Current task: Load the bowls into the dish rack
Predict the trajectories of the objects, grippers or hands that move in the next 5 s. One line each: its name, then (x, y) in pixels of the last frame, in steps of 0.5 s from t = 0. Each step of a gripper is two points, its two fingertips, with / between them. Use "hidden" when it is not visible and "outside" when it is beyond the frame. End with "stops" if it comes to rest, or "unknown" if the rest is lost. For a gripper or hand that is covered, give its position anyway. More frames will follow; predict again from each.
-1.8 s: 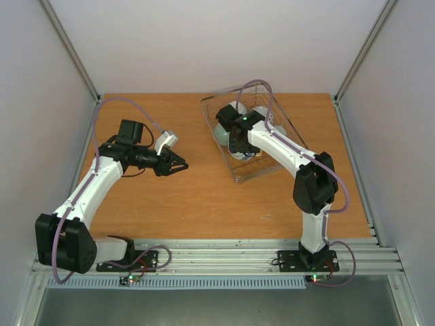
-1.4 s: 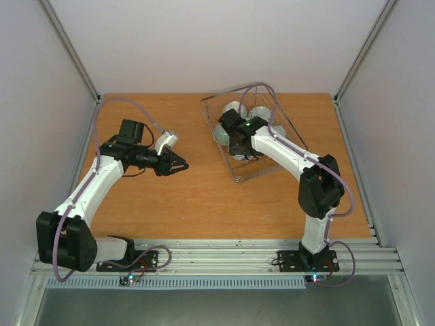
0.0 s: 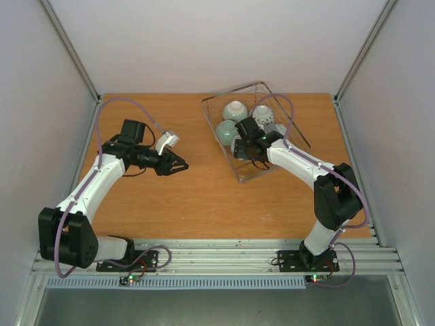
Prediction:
blue and white patterned bowl: (243, 148) (245, 148) (245, 148) (250, 150) (253, 153) stops
wire dish rack: (254, 132) (256, 131) (256, 131) (259, 134) (262, 138) stops
green bowl: (228, 132) (229, 133) (230, 133) (232, 137) (234, 141) stops
pale grey bowl: (275, 134) (277, 133) (278, 133) (281, 136) (285, 139) (285, 139) (285, 139) hidden hidden hidden (285, 139)
robot's right gripper: (234, 147)/(252, 143) (235, 149)/(254, 144) (236, 148)/(253, 144) (240, 149)/(257, 145) (245, 151)/(261, 146) (245, 151)/(262, 145) (250, 144)/(264, 139) (248, 142)/(263, 135) (247, 161)/(267, 155) (240, 159)/(261, 154) (238, 160)/(260, 155)

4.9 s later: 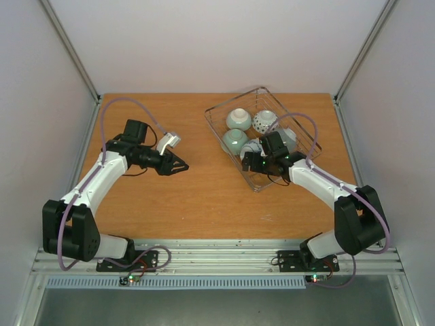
robot's right gripper: (238, 160)/(260, 155) (242, 158)/(260, 155) (243, 158)/(259, 155) (247, 157)/(263, 153) (248, 157)/(264, 152) (248, 157)/(265, 151) (252, 155)/(268, 148) (256, 152)/(271, 146) (254, 152)/(268, 145) (252, 153)/(265, 146) (251, 153)/(264, 147)

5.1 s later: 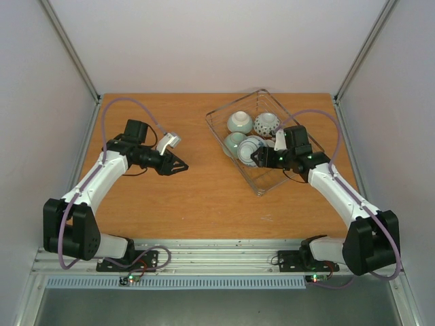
robot's right gripper: (250, 153)/(263, 147) (246, 153)/(260, 146) (243, 154)/(257, 146) (244, 158)/(259, 150) (252, 157)/(252, 157) (246, 159)/(258, 152) (236, 156)/(256, 150) (233, 155)/(252, 151) stops

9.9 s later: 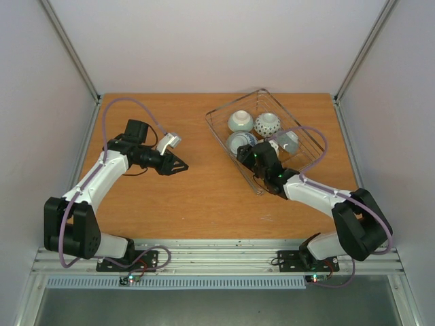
blue and white patterned bowl: (243, 145) (246, 148) (248, 149) (247, 149) (249, 150) (250, 151) (250, 154) (251, 156) stops
robot's right gripper: (235, 146)/(249, 149) (238, 149)/(253, 151) (241, 151)/(256, 152) (239, 151)/(255, 151) (239, 152)/(255, 151) (243, 155)/(259, 154) (242, 157)/(258, 156) (241, 160)/(257, 159) (239, 161)/(261, 159) (259, 153)/(285, 151) (268, 157)/(295, 156)

